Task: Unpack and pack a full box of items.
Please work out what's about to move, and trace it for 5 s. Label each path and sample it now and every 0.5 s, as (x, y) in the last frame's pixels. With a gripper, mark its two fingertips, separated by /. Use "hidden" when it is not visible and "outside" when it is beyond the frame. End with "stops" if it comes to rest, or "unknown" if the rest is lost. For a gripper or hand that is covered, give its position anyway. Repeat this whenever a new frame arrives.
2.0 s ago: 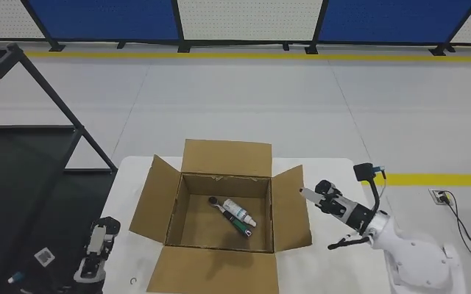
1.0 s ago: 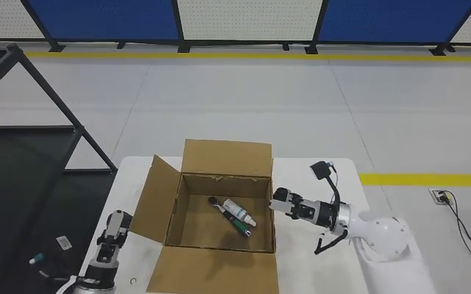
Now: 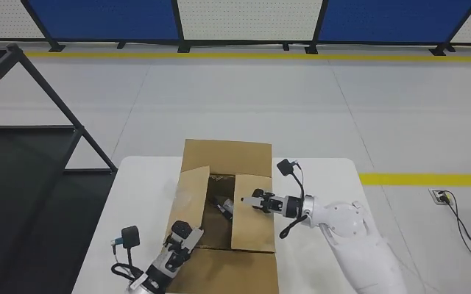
robot's left gripper: (184, 224)/(200, 230) (200, 232)/(222, 240) (199, 233)/(223, 240) (191, 225)/(207, 232) (130, 236)/(119, 236) (107, 246)/(72, 233) (118, 227)/(91, 202) (146, 217)/(129, 189) (153, 209)/(141, 182) (168, 205)/(155, 174) (171, 196)/(163, 177)
robot's right gripper: (243, 199)/(254, 197) (241, 200)/(252, 198) (241, 200)/(251, 198) (244, 197)/(254, 195) (255, 189)/(262, 188) (256, 190)/(262, 188) (253, 190)/(260, 185) (236, 195)/(236, 193) (222, 182)/(222, 191) (193, 211)/(202, 215) (194, 210)/(203, 215)

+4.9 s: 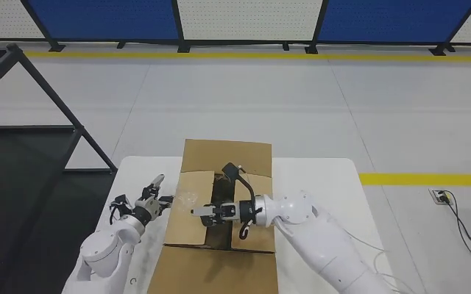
clear tape strip: (180, 197) (173, 196) (167, 196) (160, 195) (154, 196) (149, 198) (146, 200) (144, 201) (143, 202) (141, 201) (139, 201)
robot's left gripper: (171, 200)/(160, 173) (166, 187)/(166, 187) (152, 185)/(152, 185) (132, 188)/(131, 187) (117, 196)/(117, 196) (118, 199)/(118, 199) (112, 201)/(112, 201) (110, 202)/(110, 202) (108, 203)/(108, 203) (121, 210)/(97, 203) (129, 218)/(92, 205)
robot's right gripper: (193, 211)/(203, 215) (194, 209)/(203, 214) (193, 207)/(204, 213) (192, 202)/(204, 210) (190, 199)/(203, 208) (186, 198)/(201, 209) (187, 195)/(203, 207) stops

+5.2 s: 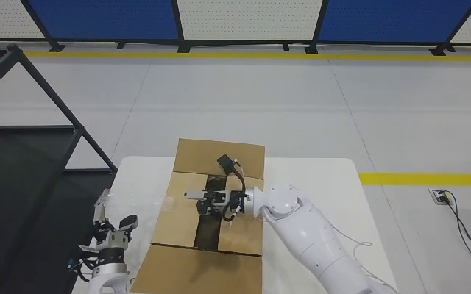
robot's right gripper: (186, 193)/(200, 204) (170, 189)/(182, 202) (155, 194)/(172, 206) (151, 192)/(170, 205) (150, 193)/(171, 208) (151, 192)/(172, 209) (152, 191)/(173, 208) (151, 191)/(175, 208) (151, 192)/(175, 209) (148, 186)/(171, 202) (139, 192)/(165, 207)

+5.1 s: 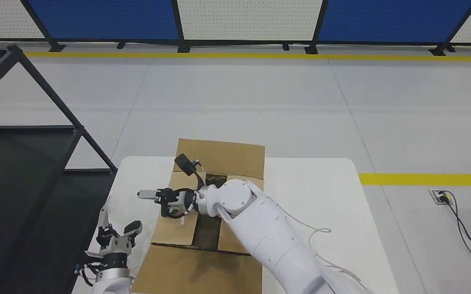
clear tape strip: (138, 205) (138, 205) (138, 206) (138, 207) (138, 208) (138, 209) (139, 210) (141, 211) stops
robot's left gripper: (136, 224)/(100, 211) (136, 224)/(99, 211) (137, 223)/(100, 210) (136, 225)/(100, 212) (133, 225)/(95, 213) (130, 226)/(91, 214) (128, 227)/(89, 215) (129, 228)/(90, 217) (133, 228)/(94, 215) (136, 224)/(98, 212) (140, 233)/(104, 220)
robot's right gripper: (139, 193)/(165, 207) (139, 187)/(165, 203) (147, 187)/(172, 205) (148, 188)/(173, 207) (147, 188)/(173, 207) (147, 188)/(173, 207) (148, 189)/(174, 207) (146, 187)/(171, 205) (146, 184)/(170, 202) (147, 176)/(168, 191) (192, 169)/(202, 176)

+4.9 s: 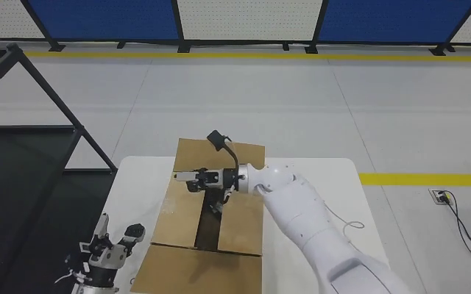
robot's left gripper: (140, 227)/(101, 215) (126, 248)/(93, 236) (133, 251)/(102, 238) (129, 280)/(106, 261) (141, 286)/(119, 265) (154, 278)/(126, 256) (160, 265)/(127, 243) (170, 241)/(141, 218) (168, 235)/(139, 211) stops
robot's right gripper: (177, 176)/(189, 182) (246, 160)/(247, 167) (245, 156)/(246, 164) (275, 150)/(272, 164) (276, 152)/(275, 169) (263, 158)/(264, 171) (265, 146)/(272, 160) (269, 146)/(276, 162) (269, 149)/(270, 166) (262, 151)/(264, 167) (263, 148)/(258, 163)

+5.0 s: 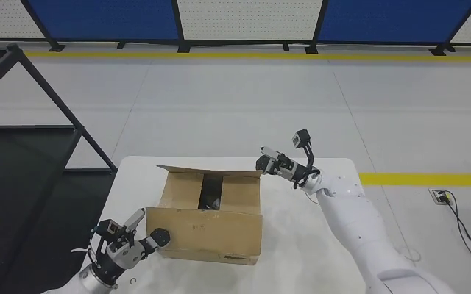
brown cardboard box: (208, 215) (208, 217) (208, 217) (208, 217) (208, 217) (209, 217) (215, 216) stops
robot's left gripper: (168, 235)/(140, 209) (173, 232)/(148, 204) (178, 229)/(155, 201) (177, 226)/(153, 198) (143, 217)/(110, 197) (149, 223)/(127, 201) (158, 224)/(138, 201) (160, 223)/(139, 201) (138, 237)/(112, 215) (152, 234)/(132, 210) (141, 219)/(114, 197)
robot's right gripper: (263, 148)/(258, 163) (257, 157)/(253, 169) (249, 181)/(250, 188) (253, 178)/(249, 196) (246, 186)/(246, 205) (247, 182)/(247, 201) (260, 167)/(252, 184) (256, 181)/(251, 199) (254, 181)/(253, 202) stops

